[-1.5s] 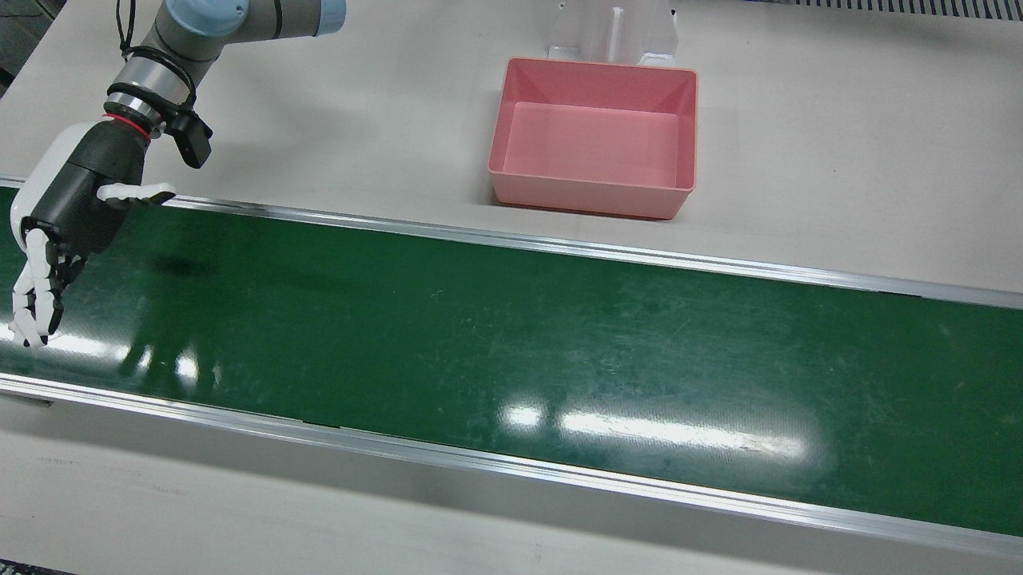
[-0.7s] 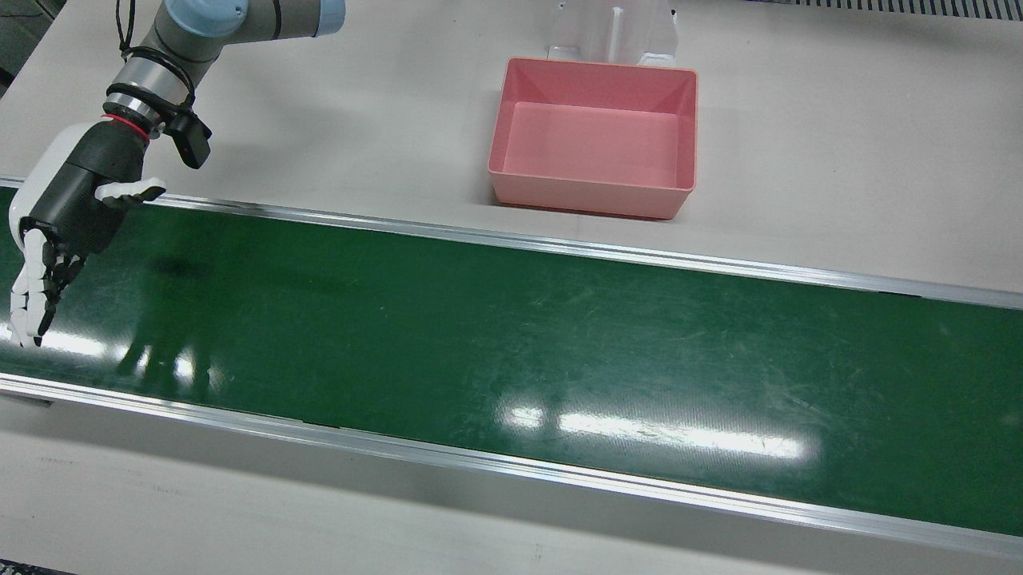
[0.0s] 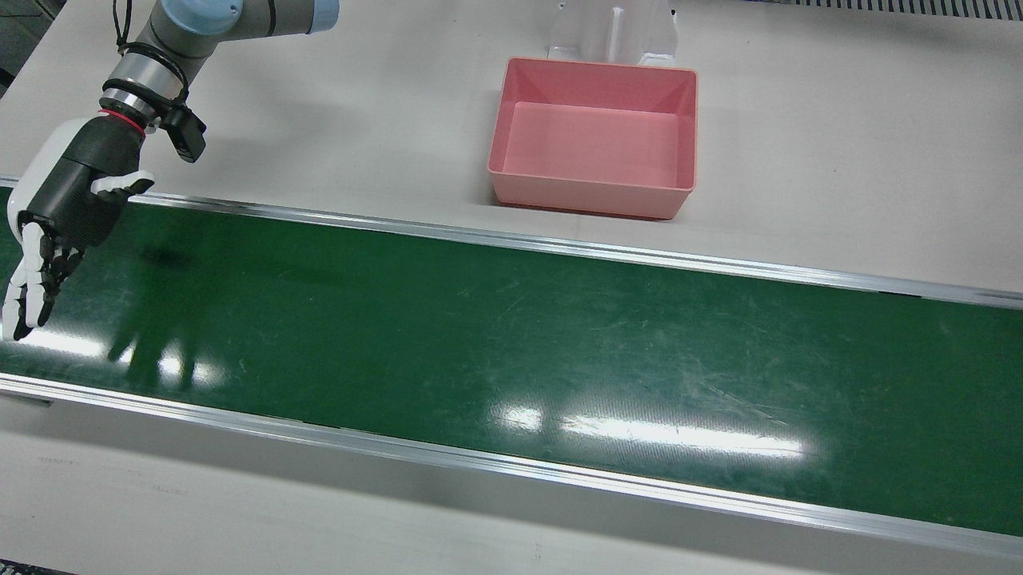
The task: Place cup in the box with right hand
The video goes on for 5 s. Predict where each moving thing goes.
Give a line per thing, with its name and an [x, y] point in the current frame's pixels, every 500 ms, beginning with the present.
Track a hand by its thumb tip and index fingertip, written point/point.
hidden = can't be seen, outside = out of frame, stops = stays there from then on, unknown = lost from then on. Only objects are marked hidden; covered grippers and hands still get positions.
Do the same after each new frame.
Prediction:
blue plastic cup: hidden hidden [1002, 363] [947, 354] [880, 345] [812, 336] [749, 326] [684, 318] [618, 309] [555, 301] [496, 294]
five-fingered robot hand: [152, 180]/[34, 327] [160, 181]/[57, 331] [169, 182]/[81, 335] [174, 186]/[91, 337] [197, 201]/[103, 335] [227, 217]/[119, 333] [254, 219]/[156, 335] [253, 223]/[156, 330] [250, 228]/[153, 323] [250, 228]/[154, 319] [256, 219]/[158, 319]

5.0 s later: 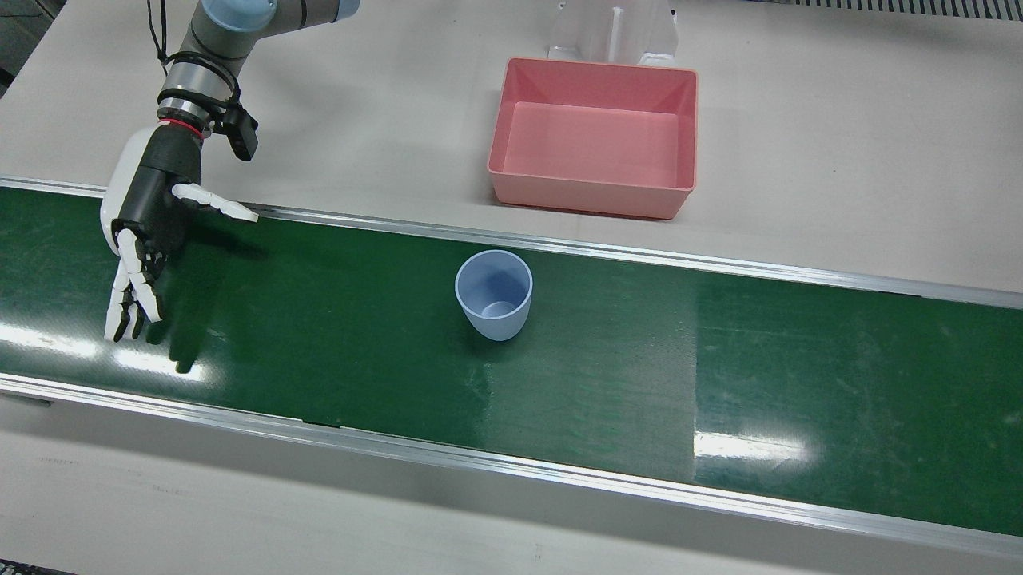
blue plastic cup: [494, 294] [432, 286] [371, 279] [317, 272] [263, 266] [210, 260] [173, 243] [137, 225] [264, 118] [372, 59] [451, 83]
five-fingered robot hand: [256, 219]/[158, 319] [260, 217]/[164, 319] [265, 216]/[169, 319] [261, 221]/[167, 320] [256, 227]/[163, 320] [252, 232]/[160, 321] [226, 226]/[156, 303] [198, 217]/[152, 281] [296, 102]/[287, 185] [387, 26]/[402, 124] [465, 17]/[483, 123]

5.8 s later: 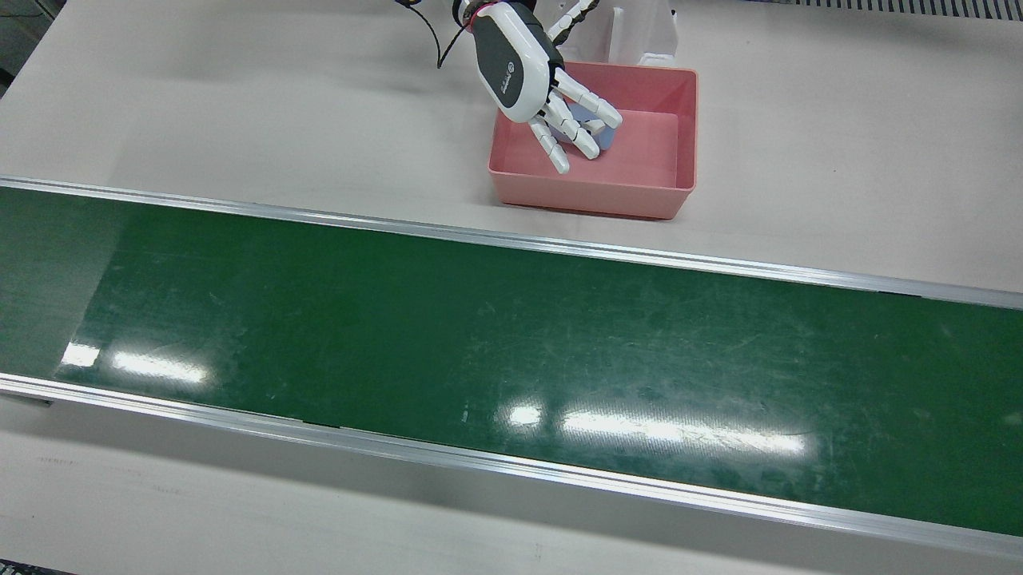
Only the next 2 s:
blue plastic cup: [582, 125] [573, 115] [565, 106] stops
five-fingered robot hand: [596, 3]/[619, 121] [467, 5]/[480, 124] [337, 8]/[342, 127] [121, 59]/[82, 199] outside

